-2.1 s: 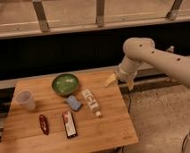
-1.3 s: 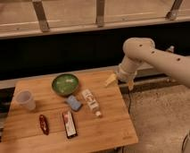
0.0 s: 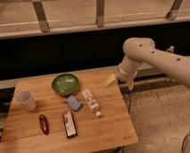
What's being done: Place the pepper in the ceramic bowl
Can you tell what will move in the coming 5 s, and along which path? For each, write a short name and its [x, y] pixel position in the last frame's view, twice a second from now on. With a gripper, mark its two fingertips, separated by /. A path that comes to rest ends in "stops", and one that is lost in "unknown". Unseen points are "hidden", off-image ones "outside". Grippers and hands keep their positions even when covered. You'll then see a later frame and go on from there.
robot's right gripper: [126, 91]/[106, 90] [125, 89]/[104, 89] [107, 85]/[86, 87] [97, 86]/[76, 89] [96, 87]/[75, 90] [80, 97]/[59, 103] [66, 104]/[44, 112] [67, 104]/[44, 113] [68, 108]/[47, 117] [63, 108]/[42, 118] [54, 106]/[33, 117]

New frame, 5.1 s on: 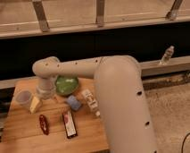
dark red pepper: [44, 124] [44, 124] [44, 124] [44, 124] [44, 124] [43, 125] [42, 125] [43, 125] [42, 116] [51, 100] [56, 93]
robot's right gripper: [54, 106]/[34, 117] [53, 109]/[33, 119] [52, 118]/[32, 129] [48, 122]/[28, 133] [49, 124]/[29, 134] [45, 127]/[35, 132] [42, 129]/[41, 130] [42, 129]/[41, 130] [42, 121]/[41, 122] [51, 104]/[49, 105] [60, 93]/[59, 93]

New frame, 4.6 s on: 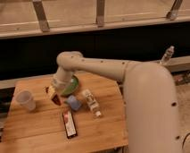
dark red pepper: [53, 96] [57, 92] [61, 87] [67, 81] [63, 76] [64, 76] [65, 76] [62, 76] [61, 76] [61, 80] [61, 84]
robot's right gripper: [54, 99]/[53, 100] [59, 93]/[58, 94] [61, 91]/[60, 91] [67, 84]/[66, 84] [62, 78]/[61, 79] [64, 79]/[63, 79] [65, 79]/[64, 79] [62, 79]/[61, 79] [62, 78]/[59, 81] [66, 76]/[55, 83] [67, 75]/[54, 83]

